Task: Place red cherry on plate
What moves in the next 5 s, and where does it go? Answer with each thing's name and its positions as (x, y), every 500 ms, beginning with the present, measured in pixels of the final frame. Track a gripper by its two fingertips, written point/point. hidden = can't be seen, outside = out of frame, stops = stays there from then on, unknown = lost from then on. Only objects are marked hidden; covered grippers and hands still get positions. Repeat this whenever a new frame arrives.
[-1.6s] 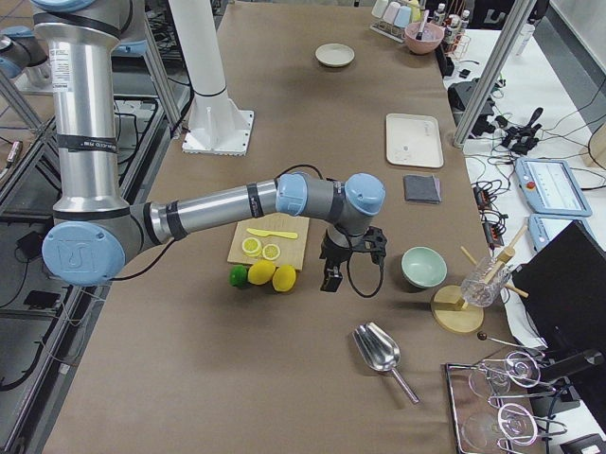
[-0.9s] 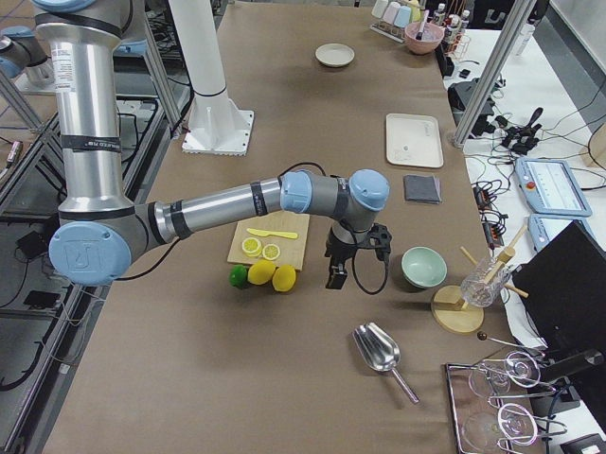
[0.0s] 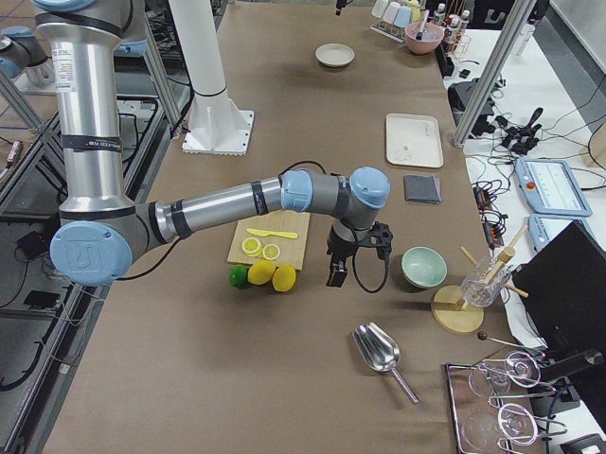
cream round plate: (334, 55) (334, 55) (334, 55) (334, 55) (334, 55) (334, 55) (335, 55) (336, 55) (337, 56) (343, 63) (350, 71)
right gripper: (337, 15)/(339, 13) (338, 24)/(339, 21) (338, 32)/(339, 30) (338, 38)/(339, 35) (337, 42)/(338, 39) (337, 46)/(338, 43) (337, 47)/(338, 44) (338, 47)/(339, 44) (338, 47)/(339, 44) (342, 53)/(343, 50) (347, 60)/(348, 57)

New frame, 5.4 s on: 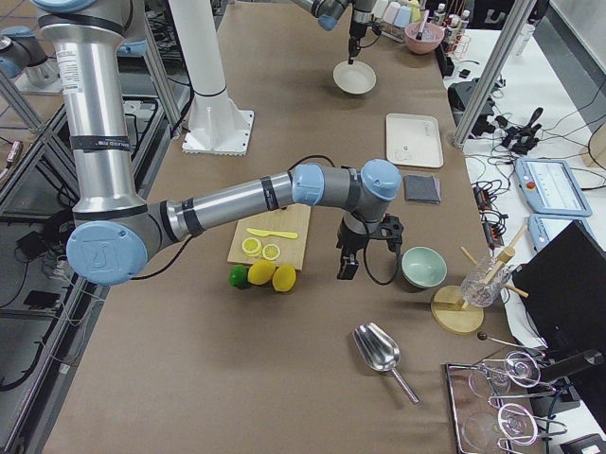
cream round plate: (354, 77) (346, 92) (337, 107) (332, 120) (331, 128) (330, 136) stops
left gripper: (340, 278)/(350, 279) (339, 279)/(349, 280) (338, 280)/(348, 281) (337, 281)/(348, 282) (338, 283)/(349, 284) (339, 284)/(350, 285) (340, 281)/(351, 283) (340, 279)/(351, 281) (339, 278)/(349, 280) (337, 277)/(348, 278) (335, 241)/(343, 243)
right gripper: (350, 64)/(351, 61) (341, 78)/(342, 76) (331, 93)/(332, 90) (325, 105)/(326, 102) (325, 115)/(323, 111) (325, 122)/(322, 118) (341, 95)/(337, 90) (352, 70)/(348, 65) (351, 49)/(349, 44) (350, 28)/(350, 23) (349, 23)/(350, 18)

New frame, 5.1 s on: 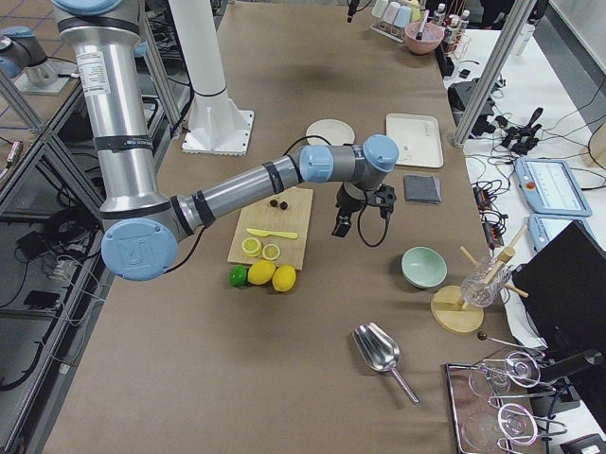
dark red cherry: (283, 205) (283, 205) (283, 205) (283, 205) (283, 205) (283, 205) (283, 205) (286, 202) (291, 196) (297, 189) (315, 163)
dark red cherry: (274, 202) (274, 202) (274, 202) (274, 202) (274, 202) (274, 202) (274, 202) (277, 199) (281, 195) (286, 189) (305, 163)
left gripper: (334, 235)/(342, 236) (315, 222)/(322, 223) (297, 209)/(302, 210) (288, 207)/(293, 208) (285, 210)/(289, 211) (281, 212)/(285, 213) (281, 211)/(285, 212) (284, 206)/(288, 207) (290, 199)/(293, 200) (295, 191)/(299, 192) (313, 165)/(317, 166)

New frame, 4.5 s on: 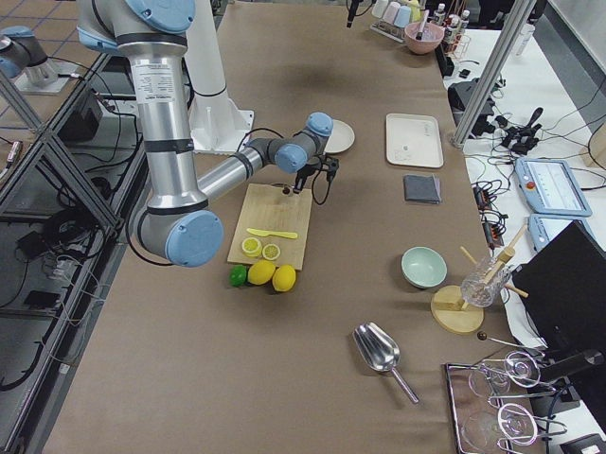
dark red cherry: (296, 190) (314, 164) (332, 138) (333, 131) (325, 133) (322, 136) (323, 140) hidden hidden (323, 141) (323, 141)
dark red cherry: (286, 190) (304, 164) (323, 138) (323, 131) (316, 133) (314, 135) (314, 138) hidden hidden (314, 139) (314, 139)
left gripper: (294, 192)/(298, 193) (312, 165)/(316, 167) (330, 139)/(334, 141) (331, 131)/(334, 133) (323, 133)/(327, 135) (326, 142)/(329, 144) (334, 156)/(338, 158) (342, 184)/(346, 185) (346, 224)/(353, 224) (347, 268)/(358, 268) (345, 291)/(356, 291)

